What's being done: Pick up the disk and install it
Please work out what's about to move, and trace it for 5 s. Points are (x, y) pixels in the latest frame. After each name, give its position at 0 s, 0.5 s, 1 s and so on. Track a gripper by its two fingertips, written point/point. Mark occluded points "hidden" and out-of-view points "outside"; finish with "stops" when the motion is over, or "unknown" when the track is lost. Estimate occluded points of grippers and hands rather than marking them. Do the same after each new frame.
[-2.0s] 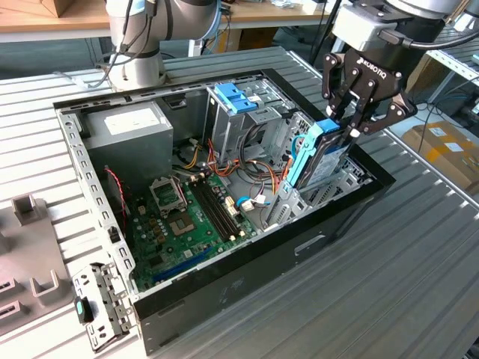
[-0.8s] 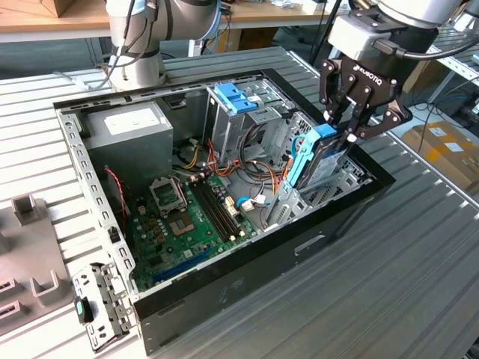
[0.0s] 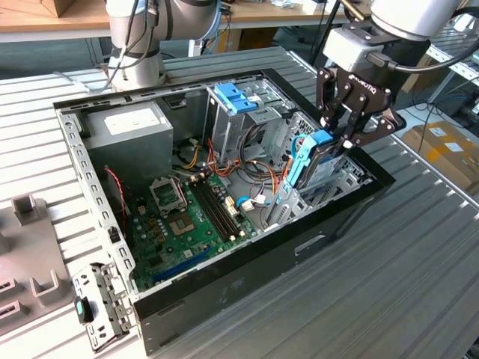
hard disk in blue caddy: (314, 163) (312, 167) (311, 169) (308, 176) (305, 185) (302, 194) stops
gripper: (325, 141)/(336, 151) (323, 144)/(334, 155) (321, 146)/(332, 157) (321, 146)/(332, 157) (318, 143)/(335, 160) (316, 147)/(333, 164) (315, 150)/(331, 167) (314, 151)/(330, 168) (314, 151)/(330, 168) stops

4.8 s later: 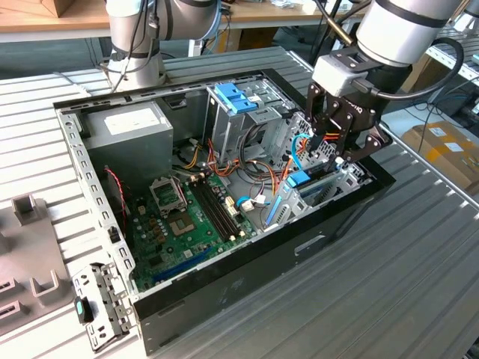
gripper: (315, 150)/(331, 166) (317, 145)/(334, 162) (317, 143)/(334, 160) (317, 139)/(333, 156) (318, 135)/(335, 152) (315, 130)/(332, 146) (313, 127)/(329, 142) (312, 130)/(328, 145) (313, 131)/(329, 147) stops

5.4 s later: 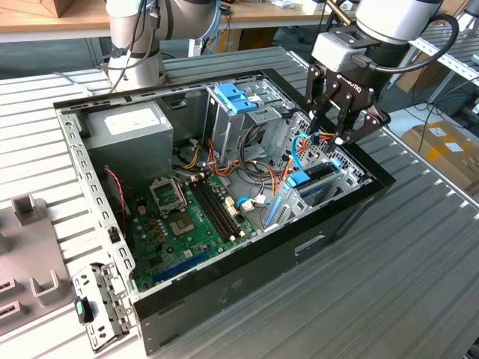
gripper: (315, 133)/(331, 149) (313, 133)/(329, 149) (313, 133)/(329, 149) (314, 133)/(330, 149) (314, 133)/(330, 149) (314, 133)/(330, 149) (314, 133)/(330, 148) (316, 135)/(328, 147) (317, 137)/(326, 146) (320, 140)/(323, 143) (320, 140)/(323, 142)

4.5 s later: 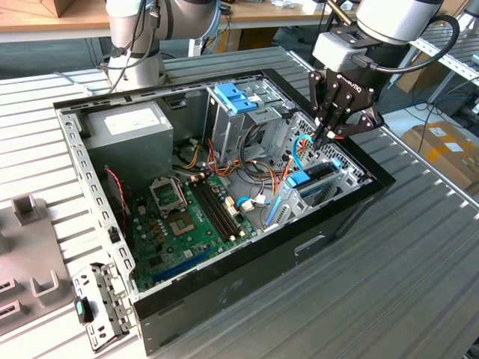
gripper: (320, 140)/(323, 143) (320, 140)/(323, 142) (320, 140)/(323, 142) (321, 139)/(323, 141) (320, 138)/(322, 141) (318, 136)/(321, 139) (321, 140)/(323, 143) (321, 147)/(323, 150) (316, 150)/(319, 153) stops

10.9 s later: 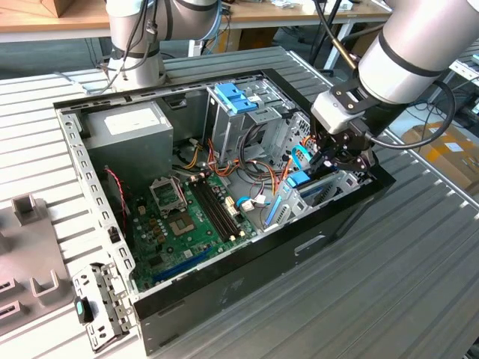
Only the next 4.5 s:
gripper: (318, 162)/(320, 165) (318, 162)/(320, 165) (315, 159)/(322, 168) (314, 158)/(324, 170) (316, 154)/(326, 166) (319, 150)/(328, 162) stops

